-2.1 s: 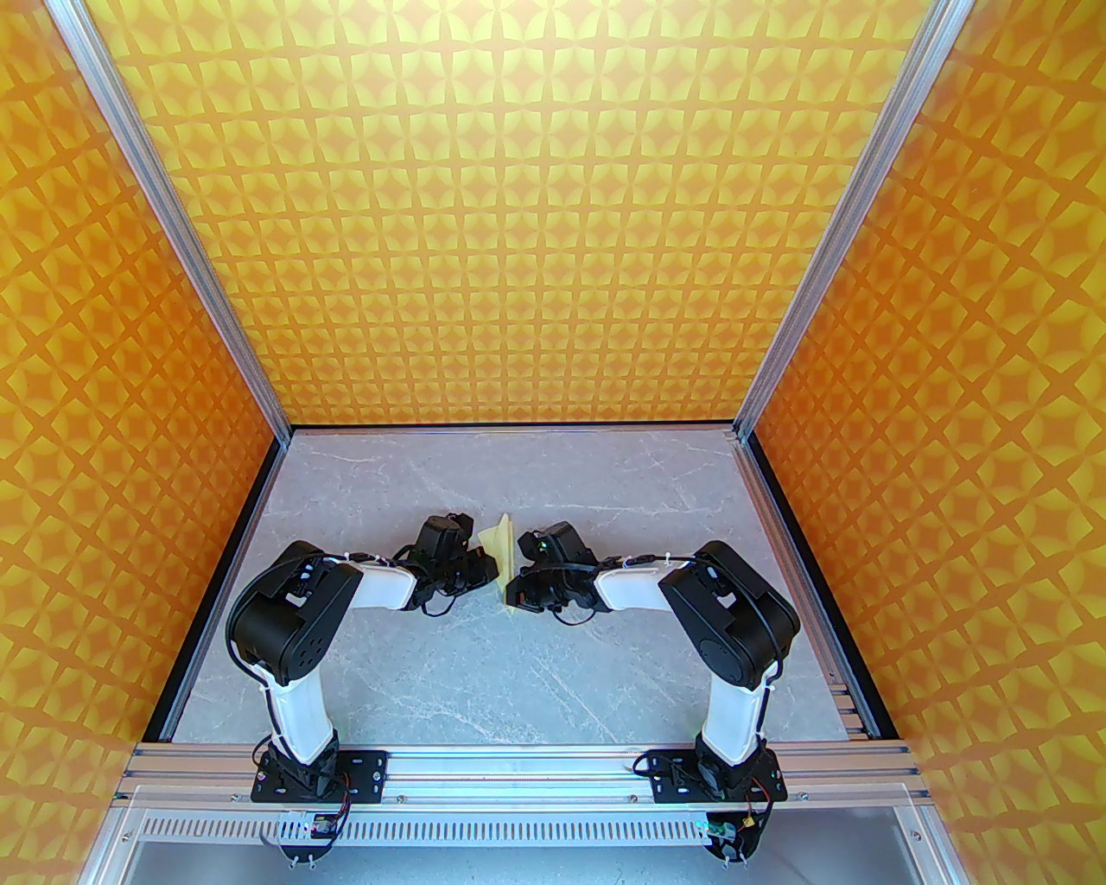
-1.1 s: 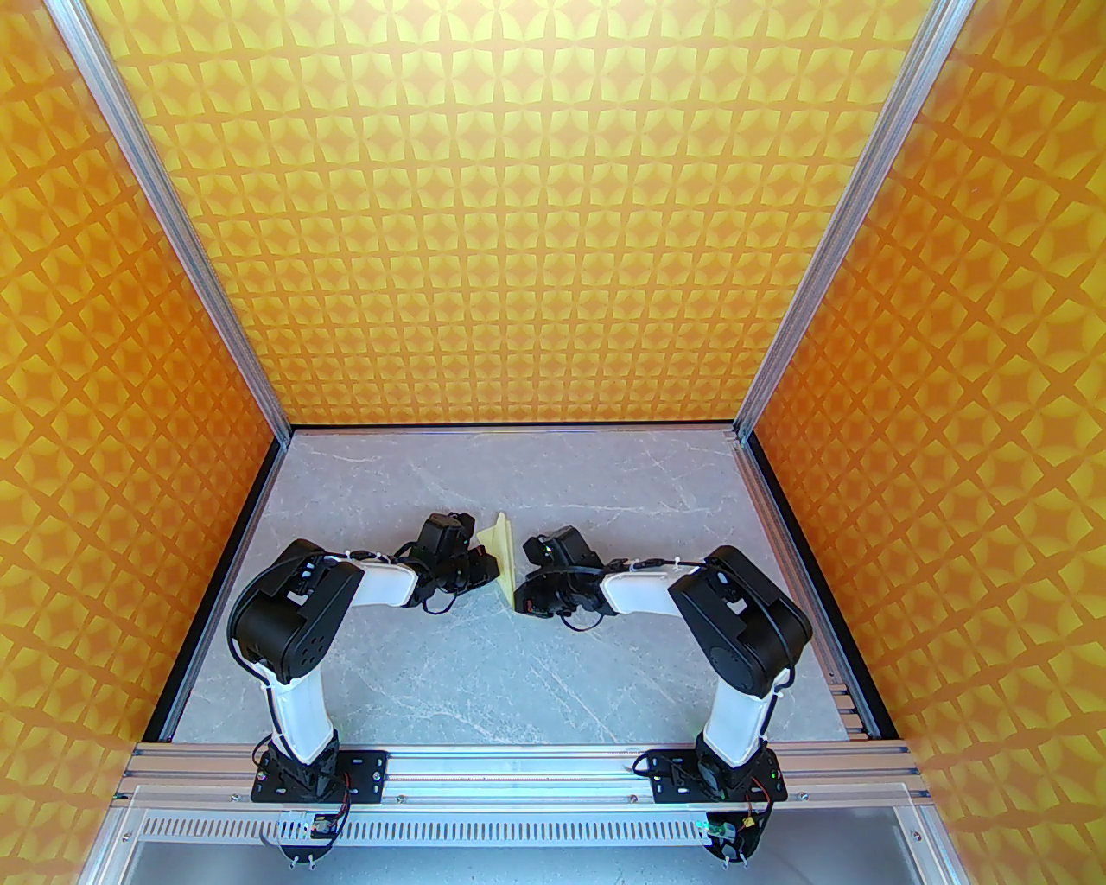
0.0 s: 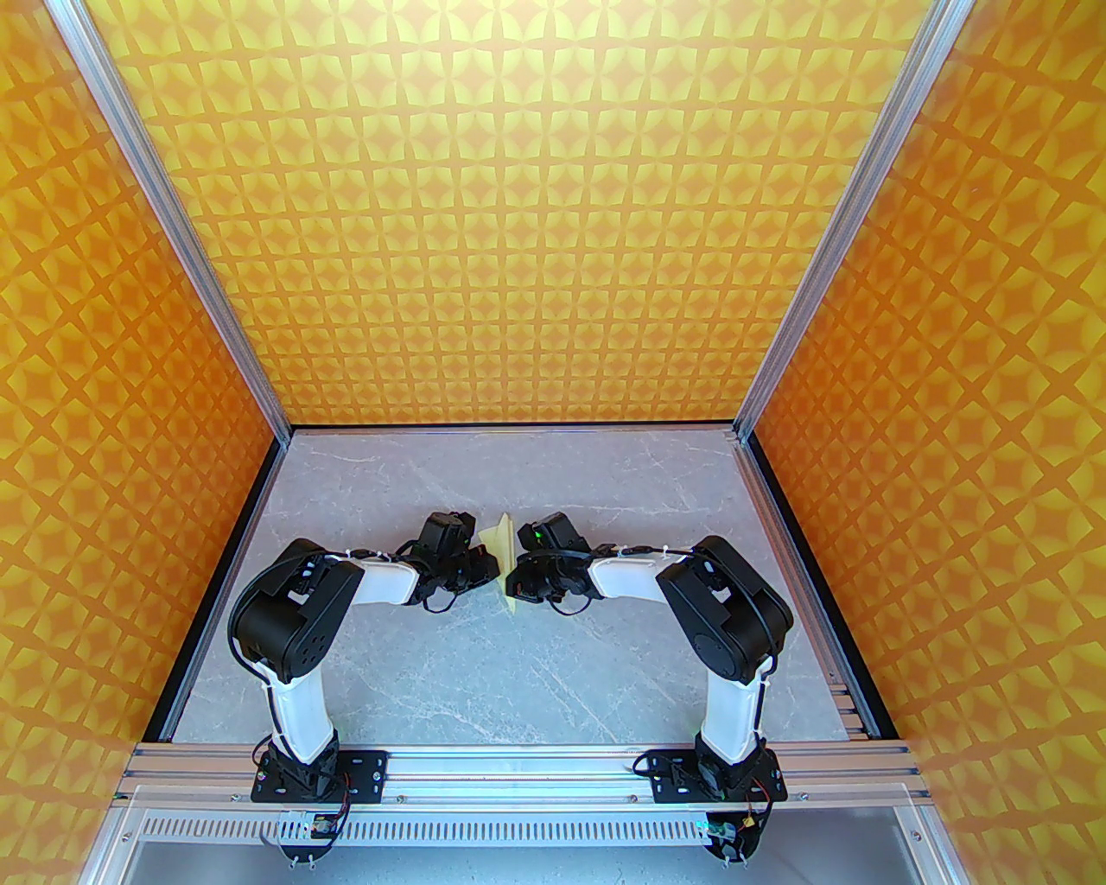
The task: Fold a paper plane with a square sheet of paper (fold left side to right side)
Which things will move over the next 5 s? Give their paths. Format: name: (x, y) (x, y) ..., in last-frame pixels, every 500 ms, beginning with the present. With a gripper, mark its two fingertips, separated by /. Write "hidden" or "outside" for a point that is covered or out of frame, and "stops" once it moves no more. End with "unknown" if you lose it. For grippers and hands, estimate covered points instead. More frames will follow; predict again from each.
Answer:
left gripper: (496, 565)/(494, 572) (503, 560)/(501, 567) (499, 536)/(498, 543) (504, 548)/(503, 555) (506, 553)/(505, 560) (507, 553)/(505, 560) (508, 553)/(506, 560) (512, 553)/(510, 560) (517, 550)/(514, 557) (520, 540)/(516, 546) (522, 527)/(517, 533)

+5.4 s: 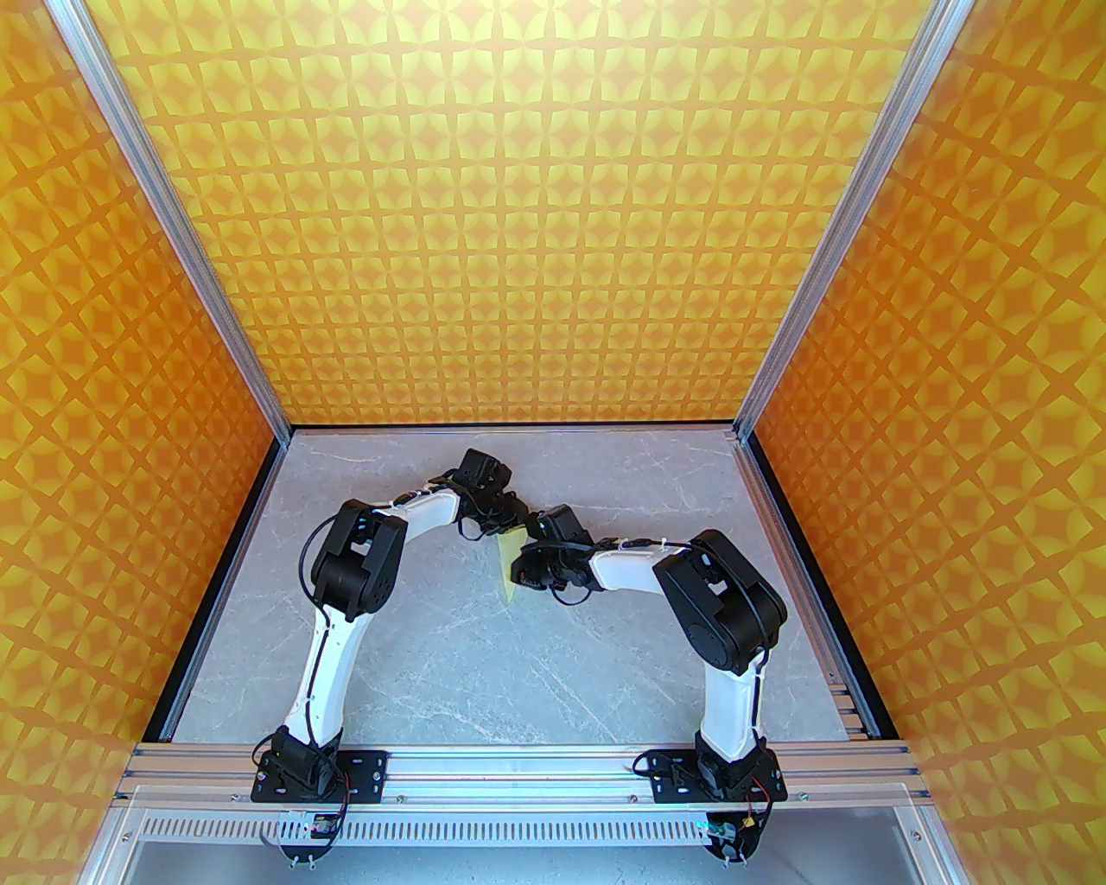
left gripper: (524, 517)/(518, 522) (504, 501)/(500, 507) (495, 511)/(492, 518) (499, 546)/(497, 553) (505, 566)/(503, 574) (512, 586)/(510, 593) (518, 596)/(517, 603) (510, 610)/(508, 617) (484, 571)/(483, 585) (477, 559)/(476, 576) (491, 560)/(490, 578)
right gripper: (513, 577)/(513, 570) (513, 582)/(513, 575) (514, 581)/(514, 575) (514, 573)/(514, 566) (512, 567)/(512, 560) (512, 567)/(512, 560) (512, 567)/(512, 560) (510, 567)/(510, 560) (501, 553)/(501, 545) (513, 550)/(513, 541) (527, 553)/(527, 544)

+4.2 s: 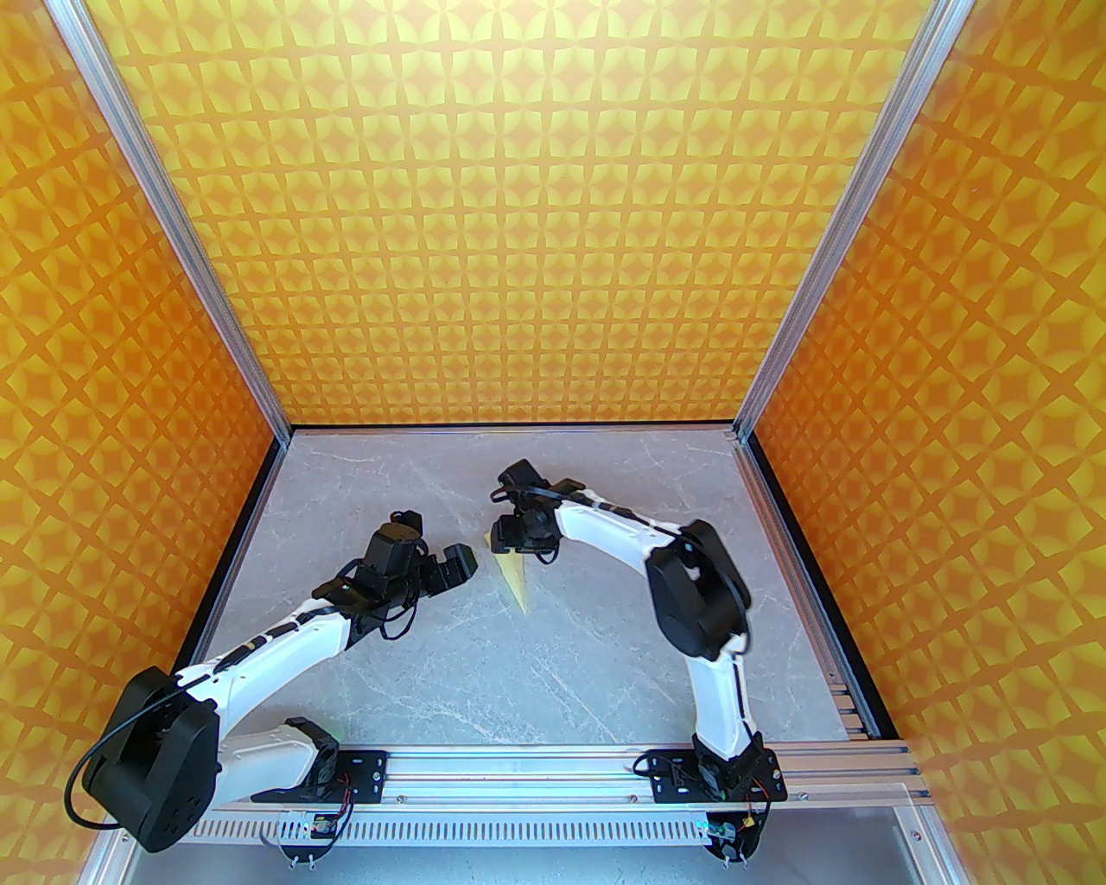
yellow folded paper: (510, 558) (513, 557) (517, 557) (520, 558) (524, 560) (525, 562) (526, 563) (527, 562) (522, 557) (487, 547) (467, 544)
left gripper: (473, 555)/(473, 572) (479, 562)/(477, 579) (500, 560)/(498, 577) (520, 557)/(519, 575) (531, 558)/(529, 574) (532, 567)/(528, 575) (532, 572)/(527, 575) (531, 572)/(526, 574) (525, 565)/(520, 566) (491, 555)/(486, 554) (470, 554)/(464, 551)
right gripper: (498, 548)/(498, 539) (524, 551)/(524, 543) (529, 554)/(529, 546) (535, 557)/(535, 549) (539, 558)/(539, 550) (542, 560)/(542, 552) (549, 562)/(549, 554) (557, 563)/(557, 555) (565, 565)/(565, 556) stops

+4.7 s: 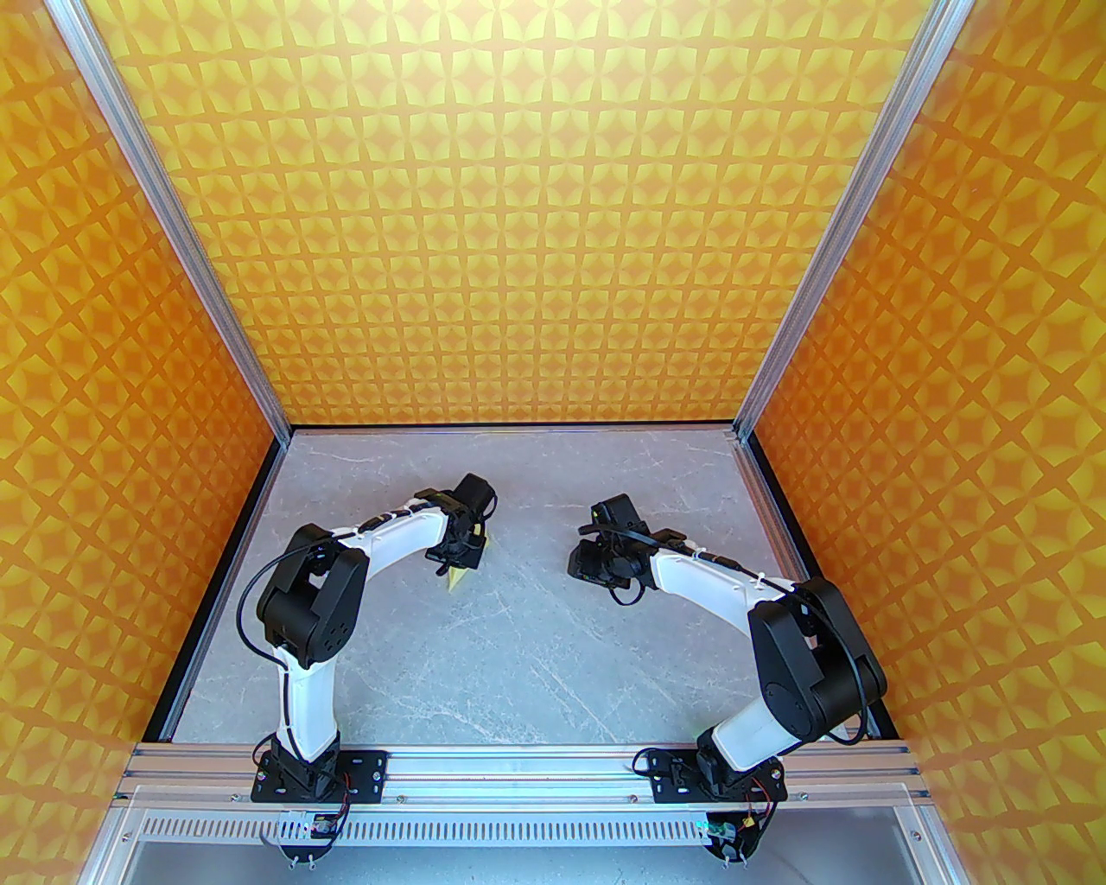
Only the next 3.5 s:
left gripper: (470, 551)/(465, 550) (469, 555)/(463, 553) (469, 559)/(462, 555) (472, 554)/(457, 550) (478, 543)/(450, 540) (457, 538)/(418, 537) (417, 535)/(368, 539) (378, 532)/(317, 540)
right gripper: (572, 569)/(572, 560) (571, 569)/(571, 560) (571, 569)/(571, 560) (570, 566)/(574, 555) (570, 560)/(580, 548) (585, 553)/(609, 542) (610, 543)/(652, 539) (635, 534)/(696, 535)

